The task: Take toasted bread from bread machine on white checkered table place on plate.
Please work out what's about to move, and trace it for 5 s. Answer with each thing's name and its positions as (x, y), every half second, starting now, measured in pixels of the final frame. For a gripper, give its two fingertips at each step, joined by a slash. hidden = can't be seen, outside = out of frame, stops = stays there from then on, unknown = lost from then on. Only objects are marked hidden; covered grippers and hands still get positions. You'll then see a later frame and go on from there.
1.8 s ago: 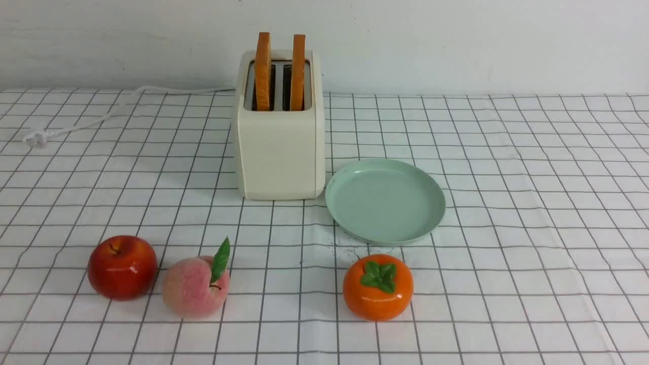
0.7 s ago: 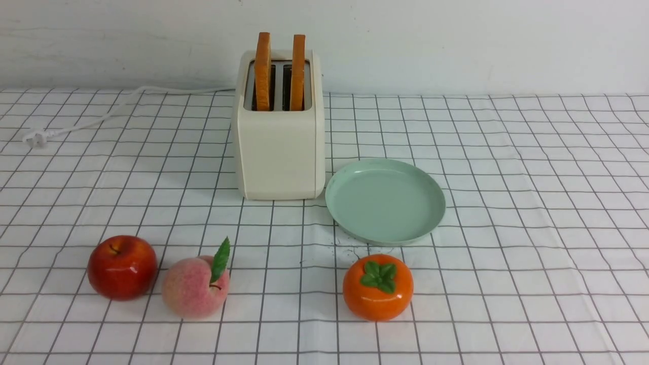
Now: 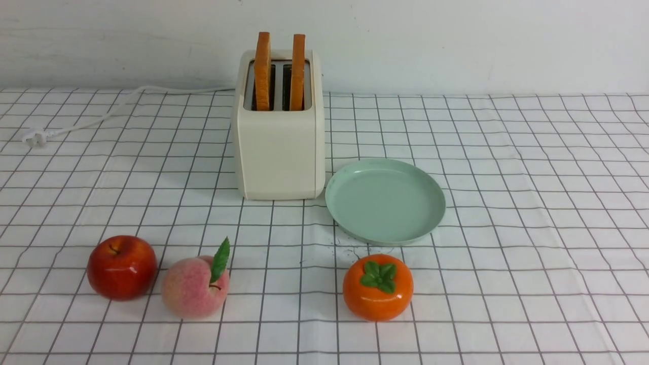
slice of toast: (264, 77) (264, 77) (264, 77) (264, 77) (267, 76) (258, 41) (307, 31) (393, 67) (434, 140) hidden hidden
robot's left gripper: outside outside (109, 109)/(109, 109) (240, 48)/(249, 49) (258, 52)/(290, 55) (271, 49)/(276, 50) outside (428, 61)/(432, 67) (433, 145)/(436, 150) (421, 176)/(423, 181) (411, 176)/(432, 203)

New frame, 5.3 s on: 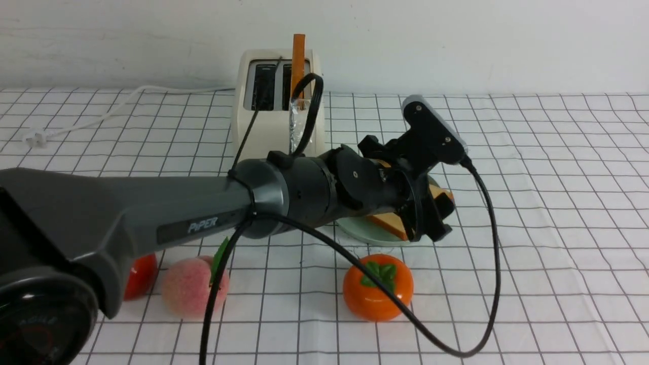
slice of toast: (298, 77) (298, 77) (298, 77) (298, 77) (298, 77) (350, 100) (402, 123) (453, 146) (421, 159) (389, 171) (392, 184)
robot's left gripper: (419, 167)/(449, 202) (468, 133)/(472, 135) (205, 127)/(205, 127) (128, 181)/(128, 181) (124, 174)/(124, 174) (126, 178)/(126, 178) (129, 190)/(129, 190) (134, 209)/(134, 209) (138, 225)/(138, 225) (138, 225)/(138, 225) (133, 207)/(133, 207)
robot's right gripper: outside outside (489, 136)/(493, 135) (291, 67)/(315, 66) (277, 73)/(309, 70) (291, 65)/(300, 64) outside (477, 111)/(485, 113) (404, 141)/(409, 145) (401, 148)/(423, 164) (513, 117)/(539, 118)

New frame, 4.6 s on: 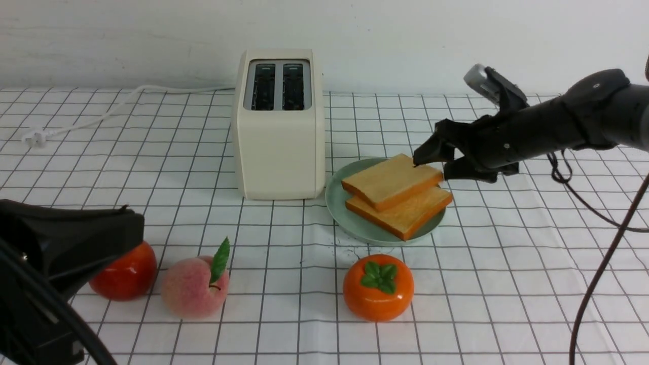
robot's left gripper: (138, 225)/(138, 225) (128, 197)/(128, 197) (24, 254)/(24, 254) (71, 347)/(71, 347) (82, 364)/(82, 364) outside (83, 364)/outside (67, 346)/(68, 346) outside outside outside
robot's right gripper: (413, 156)/(440, 171) (576, 99)/(592, 98) outside outside outside outside stops

